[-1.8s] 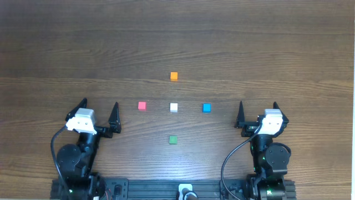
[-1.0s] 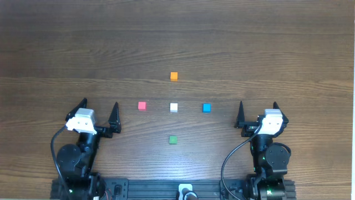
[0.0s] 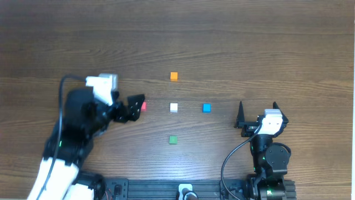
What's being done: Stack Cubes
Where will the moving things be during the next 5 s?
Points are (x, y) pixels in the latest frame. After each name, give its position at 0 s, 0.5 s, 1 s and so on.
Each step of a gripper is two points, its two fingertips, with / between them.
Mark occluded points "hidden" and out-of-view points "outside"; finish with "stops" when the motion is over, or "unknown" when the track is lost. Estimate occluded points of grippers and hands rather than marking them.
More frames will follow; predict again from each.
robot's left gripper: (120, 93)/(144, 95) (135, 101)/(158, 98) (133, 106)/(155, 104) (134, 105)/(155, 105) (137, 104)/(152, 105) (139, 105)/(149, 105) (142, 105)/(147, 105) (158, 92)/(163, 93) (172, 100)/(177, 100) (173, 103)/(178, 102) (174, 105)/(179, 105)

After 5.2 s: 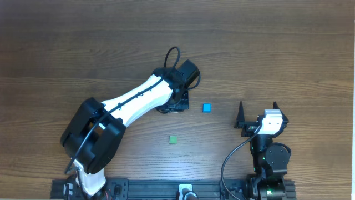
robot's left gripper: (174, 105)/(179, 105) (174, 105)/(179, 105) (174, 105)/(179, 105) (175, 105)/(180, 105) (174, 105)/(180, 105) (173, 105)/(180, 105) (167, 104)/(185, 104) (168, 67)/(186, 65) (166, 71)/(182, 70) (169, 75)/(183, 74) (173, 76)/(179, 76)

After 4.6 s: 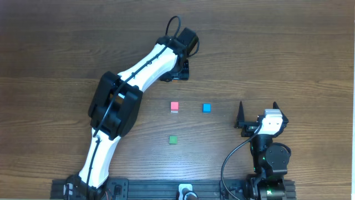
robot's left gripper: (170, 76)/(182, 75) (174, 76)/(179, 76) (172, 77)/(177, 77) (180, 93)/(186, 93) (176, 101)/(182, 100) (174, 102)/(179, 101) stops

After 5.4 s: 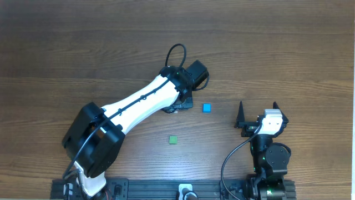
robot's left gripper: (173, 103)/(181, 102) (168, 103)/(185, 102) (143, 85)/(167, 76) (91, 69)/(114, 53) (69, 92)/(97, 85) (88, 98)/(117, 101) (94, 100)/(121, 104) stops
robot's right gripper: (243, 103)/(273, 103) (243, 103)/(273, 103) (243, 103)/(273, 103) (243, 103)/(273, 103) (243, 103)/(273, 103) (243, 103)/(273, 103) (243, 103)/(273, 103) (243, 103)/(273, 103) (243, 102)/(273, 103) (237, 115)/(264, 116) (232, 122)/(257, 127)

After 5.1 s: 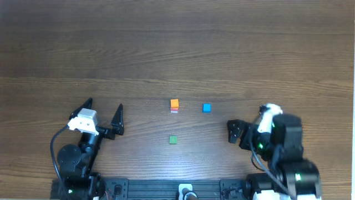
robot's right gripper: (228, 122)/(253, 128) (196, 124)/(222, 125) (164, 137)/(189, 137) (163, 142)/(189, 143) (165, 142)/(190, 143) (162, 141)/(185, 140) (162, 142)/(185, 141) (164, 141)/(185, 140) (166, 141)/(182, 140) (168, 141)/(180, 140) (170, 140)/(176, 140)

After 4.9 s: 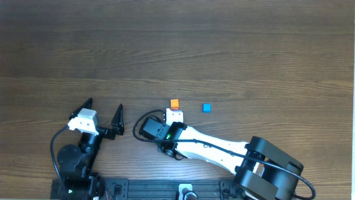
robot's right gripper: (169, 140)/(177, 140) (171, 140)/(175, 140) (174, 137)/(177, 137) (170, 111)/(174, 111) (174, 99)/(178, 99) (174, 102)/(177, 101) (172, 99)/(176, 99) (173, 101)/(176, 100) (173, 101)/(176, 100) (172, 101)/(177, 100) (170, 101)/(179, 100)

